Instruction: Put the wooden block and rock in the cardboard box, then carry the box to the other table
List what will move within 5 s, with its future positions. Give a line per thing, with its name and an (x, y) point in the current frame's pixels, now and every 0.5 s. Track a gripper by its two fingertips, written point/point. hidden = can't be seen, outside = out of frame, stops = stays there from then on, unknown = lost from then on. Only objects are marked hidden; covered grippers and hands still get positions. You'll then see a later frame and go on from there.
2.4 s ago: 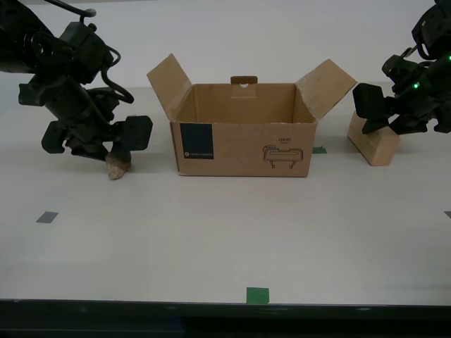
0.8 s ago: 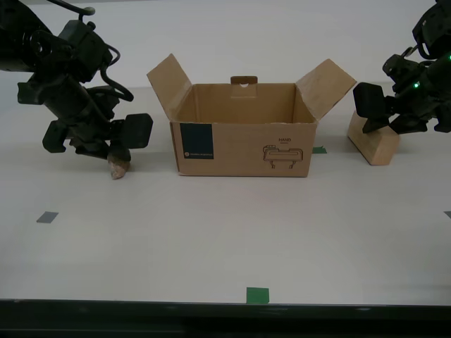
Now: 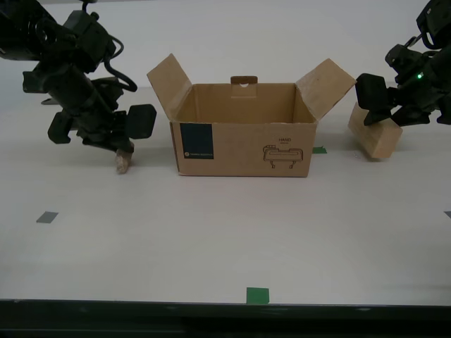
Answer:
brown rock: (125, 158) (132, 150) (135, 149) (135, 149) (135, 149) (135, 149) (135, 149) (135, 149) (135, 149) (136, 150) (139, 149)
wooden block: (375, 130) (384, 111) (386, 102) (387, 102) stops
left gripper: (122, 151)/(133, 151) (120, 131)/(125, 130) (118, 126)/(124, 125) (110, 123)/(130, 127) (111, 125)/(135, 131) (118, 129)/(140, 136) (123, 134)/(145, 143) (126, 141)/(148, 150) (125, 145)/(147, 153) (126, 145)/(145, 154) (130, 145)/(143, 151)
right gripper: (364, 125)/(390, 127) (373, 105)/(399, 107) (375, 96)/(401, 98) (376, 96)/(402, 98) (376, 97)/(402, 98) (376, 97)/(402, 99) stops

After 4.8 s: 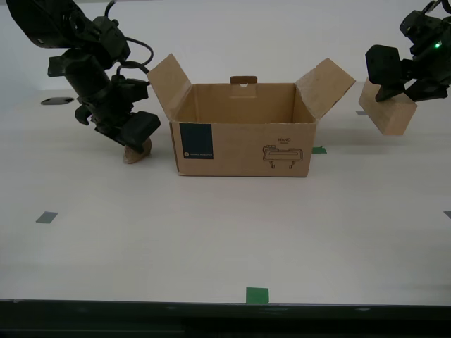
brown rock: (137, 150) (141, 148) (140, 148) (140, 149) (140, 146) (137, 141) (129, 126) (107, 89) (97, 42) (111, 7) hidden
wooden block: (387, 106) (387, 106) (388, 107) (388, 107) (388, 109) (388, 109) (388, 110) (395, 91) (407, 42) (401, 2) (372, 1)
left gripper: (128, 146)/(142, 153) (132, 144)/(144, 149) (127, 152)/(143, 157) (126, 154)/(143, 159) (128, 152)/(142, 157) (124, 148)/(139, 152) (115, 134)/(131, 138) (93, 99)/(110, 102) (83, 54)/(101, 56) (97, 18)/(116, 18) outside
right gripper: (376, 101)/(402, 102) (376, 101)/(402, 102) (377, 102)/(403, 103) (377, 103)/(403, 104) (376, 104)/(403, 105) (377, 104)/(403, 105) (377, 105)/(403, 106) (383, 86)/(410, 87) (395, 36)/(425, 38) outside outside

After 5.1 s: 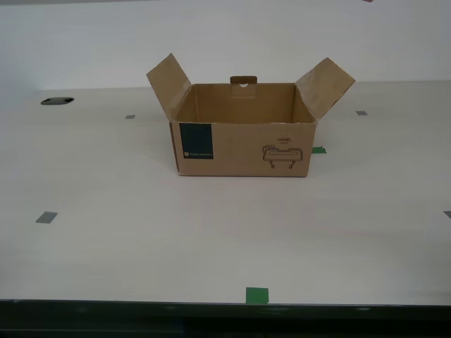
brown rock: hidden hidden (228, 46) (228, 61) (228, 71) (234, 110) hidden hidden hidden hidden hidden
wooden block: (367, 1) hidden (292, 24) (279, 64) (280, 81) (281, 82) (277, 108) (277, 129) (281, 132) (280, 137) (280, 137)
left gripper: outside outside (215, 63)/(232, 62) (215, 76)/(232, 76) (215, 85)/(232, 85) (217, 86)/(235, 83) (216, 87)/(239, 82) (215, 76)/(242, 68) (205, 40)/(233, 31) (175, 6)/(203, 0) (137, 3)/(163, 0)
right gripper: outside outside (268, 32)/(295, 37) (269, 56)/(295, 60) (270, 74)/(295, 77) (270, 74)/(295, 77) (265, 71)/(295, 80) (262, 51)/(297, 67) (263, 25)/(300, 44) outside outside

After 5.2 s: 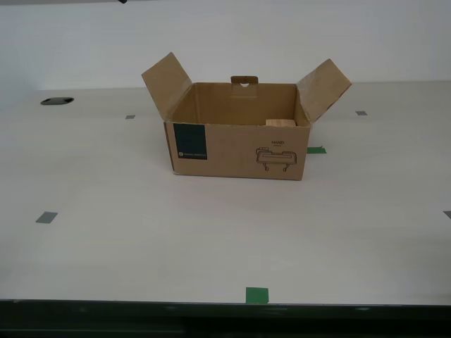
left gripper: (124, 2)/(151, 0) (129, 31)/(156, 21) (135, 51)/(161, 41) (143, 63)/(169, 54) (151, 70)/(177, 60) (154, 83)/(181, 74) (155, 95)/(184, 86) (155, 96)/(183, 87) (154, 96)/(183, 88) (163, 95)/(179, 90) (170, 90)/(175, 88)
right gripper: outside (345, 38)/(388, 56) (327, 57)/(367, 76) (310, 78)/(346, 96) (304, 83)/(339, 102) (302, 79)/(338, 99) (300, 78)/(336, 97) (300, 83)/(334, 101) (300, 91)/(329, 108) (305, 94)/(320, 103) (309, 92)/(314, 95)

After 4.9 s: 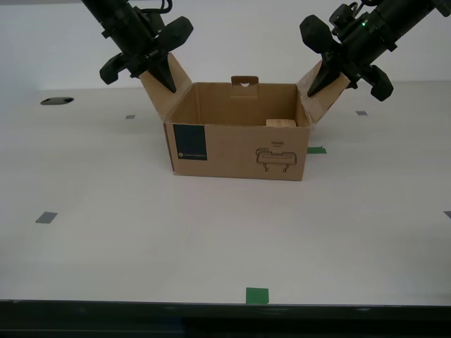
open cardboard box: (240, 127) (241, 107) (243, 87) (247, 74) (251, 64) (257, 65) (259, 66) (258, 66) (259, 67) (261, 69) (262, 71)
left gripper: (171, 94)/(175, 92) (169, 69)/(173, 67) (167, 44)/(172, 42) (165, 29)/(169, 27) (163, 17)/(167, 15) (165, 23)/(170, 21) (168, 24)/(172, 22) (167, 24)/(172, 22) (168, 25)/(172, 23) (169, 27)/(173, 25) (170, 28)/(174, 26)
right gripper: (309, 96)/(313, 99) (313, 75)/(318, 78) (318, 54)/(322, 57) (324, 38)/(329, 41) (331, 22)/(335, 25) (334, 20)/(338, 22) (335, 20)/(339, 23) (334, 20)/(339, 23) (335, 22)/(339, 25) (336, 24)/(341, 27) (338, 27)/(342, 30)

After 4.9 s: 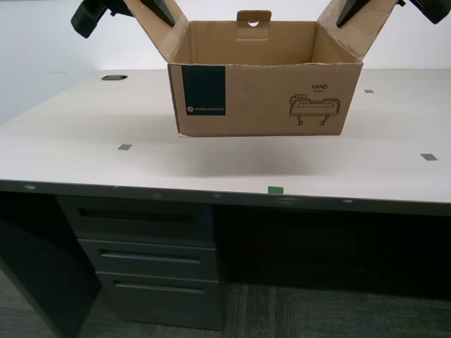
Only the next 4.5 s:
right gripper: (338, 27)/(342, 30) (339, 30)/(344, 33) (341, 33)/(345, 36) (343, 36)/(347, 39) (343, 38)/(347, 40) (343, 39)/(347, 42) stops

